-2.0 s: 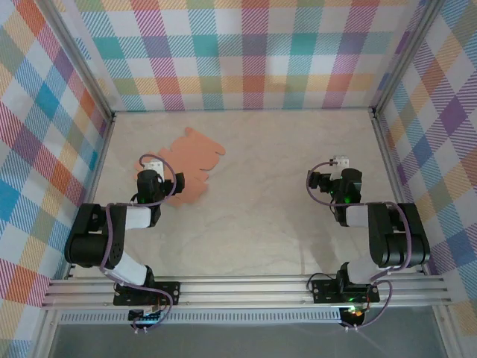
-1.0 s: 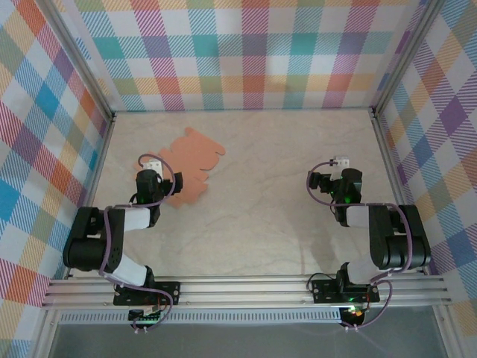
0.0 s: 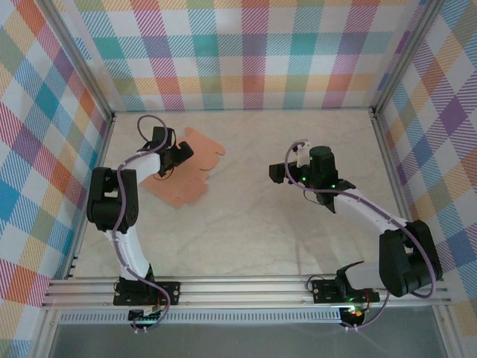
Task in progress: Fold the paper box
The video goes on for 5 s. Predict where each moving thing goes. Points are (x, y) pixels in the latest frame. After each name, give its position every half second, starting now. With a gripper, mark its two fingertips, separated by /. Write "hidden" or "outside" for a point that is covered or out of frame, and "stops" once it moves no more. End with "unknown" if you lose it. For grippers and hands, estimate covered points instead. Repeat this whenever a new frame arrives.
salmon paper box blank: (181, 167) (199, 165) (236, 171) (236, 171) (235, 169) (234, 163) (234, 158) (236, 158) (238, 154) (252, 157) (253, 186)
robot's left gripper: (168, 167)/(187, 153) (192, 166)/(212, 155) (217, 172)/(239, 166) (188, 187)/(208, 174) (184, 191)/(202, 175) (189, 192)/(204, 174) (201, 183)/(210, 167) (206, 176)/(209, 171) (209, 166)/(209, 166) (222, 148)/(222, 148) (232, 161)/(232, 161)
robot's right gripper: (272, 166)/(294, 162) (274, 166)/(296, 166) (284, 157)/(305, 162) (273, 167)/(282, 175) (252, 186)/(257, 192) (251, 182)/(252, 182) (250, 172)/(250, 172) (250, 172)/(250, 172) (251, 167)/(255, 174) (265, 169)/(280, 172) (272, 157)/(284, 146)

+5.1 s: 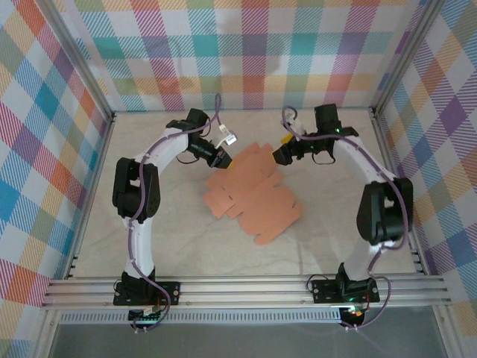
salmon paper box blank: (253, 193) (249, 198) (246, 202) (245, 194) (243, 184) (240, 191) (244, 194) (245, 195) (245, 195) (243, 193) (244, 197)
robot's left gripper: (232, 164)/(232, 164) (231, 169)/(231, 169) (232, 170)/(232, 170) (222, 146)/(235, 159) (209, 163)/(228, 156) (230, 181)/(238, 177) (230, 192)/(237, 188) (231, 192)/(237, 188) (231, 192)/(239, 188) (222, 190)/(242, 183) (240, 142)/(260, 137)
robot's right gripper: (271, 155)/(281, 143) (255, 154)/(256, 140) (246, 162)/(245, 159) (253, 156)/(253, 155) (272, 156)/(272, 156) (280, 181)/(281, 181) (277, 180)/(295, 177) (276, 169)/(287, 169) (275, 178)/(279, 178) (276, 176)/(277, 176) (270, 179)/(270, 178)

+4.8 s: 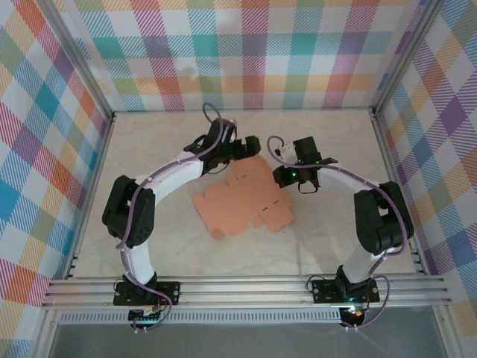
robot's left gripper: (233, 152)/(255, 146) (245, 149)/(262, 145) (255, 160)/(267, 156) (249, 153)/(267, 150) (256, 154)/(270, 151) (257, 164)/(266, 161) (262, 163)/(265, 162) (261, 164)/(266, 161) (255, 166)/(271, 160) (212, 150)/(232, 143) (219, 163)/(232, 165)

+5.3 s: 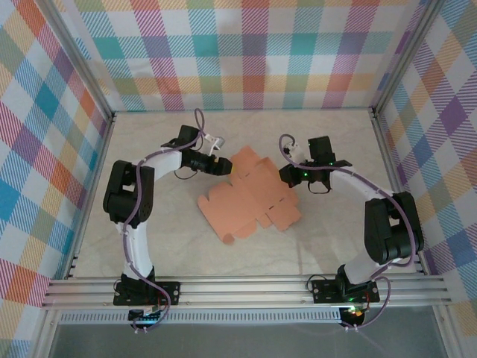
salmon paper box blank: (250, 195) (253, 198) (253, 197) (253, 194) (255, 196) (257, 197) (258, 198) (259, 198) (259, 196) (259, 196) (259, 202)
robot's left gripper: (225, 169)/(234, 170) (233, 175)/(237, 176) (234, 178)/(236, 178) (236, 180)/(236, 180) (241, 183)/(242, 184) (244, 191)/(244, 192) (243, 184)/(244, 185) (249, 189)/(250, 190) (249, 185)/(251, 189) (242, 161)/(260, 172) (252, 156)/(270, 152)

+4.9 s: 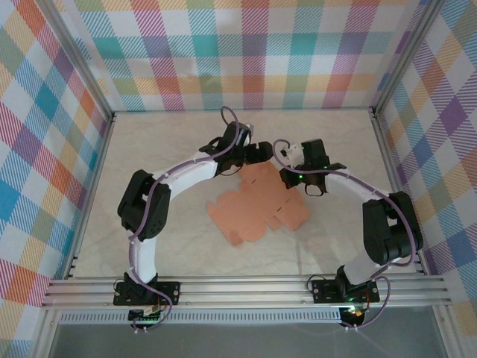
salmon paper box blank: (259, 201) (257, 208) (249, 219) (247, 222) (246, 222) (241, 216) (242, 209) (243, 211) (244, 212) (245, 210) (246, 205)
robot's left gripper: (251, 156)/(269, 152) (253, 170)/(264, 167) (252, 175)/(262, 172) (249, 183)/(258, 180) (247, 181)/(256, 178) (244, 180)/(254, 177) (205, 159)/(226, 151) (185, 167)/(201, 158) (193, 173)/(204, 167) (207, 180)/(215, 177) (211, 183)/(218, 179)
robot's right gripper: (281, 174)/(281, 174) (277, 179)/(277, 179) (272, 183)/(277, 180) (271, 183)/(283, 180) (270, 201)/(277, 201) (273, 199)/(273, 199) (272, 189)/(272, 189) (267, 187)/(267, 186) (265, 183)/(265, 183) (264, 183)/(264, 182) (260, 175)/(260, 175)

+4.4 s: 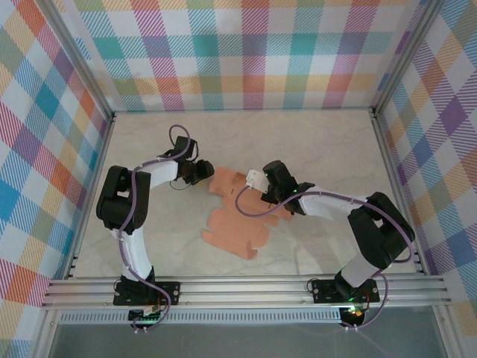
salmon paper box blank: (244, 211) (246, 206) (247, 201) (247, 197) (246, 197) (247, 196) (247, 197) (247, 197) (247, 198) stops
robot's left gripper: (205, 178)/(213, 174) (210, 183)/(217, 179) (211, 182)/(219, 178) (211, 182)/(219, 178) (212, 184)/(220, 182) (215, 181)/(223, 182) (218, 179)/(226, 181) (219, 181)/(227, 183) (222, 183)/(230, 185) (226, 180)/(231, 182) (227, 178)/(232, 179)
robot's right gripper: (265, 183)/(265, 183) (260, 177)/(260, 177) (256, 174)/(256, 174) (253, 173)/(253, 172) (252, 173)/(252, 173) (254, 174)/(254, 173) (256, 175)/(256, 175) (256, 176)/(256, 176) (256, 176)/(256, 176) (255, 177)/(255, 177) (252, 179)/(252, 179)

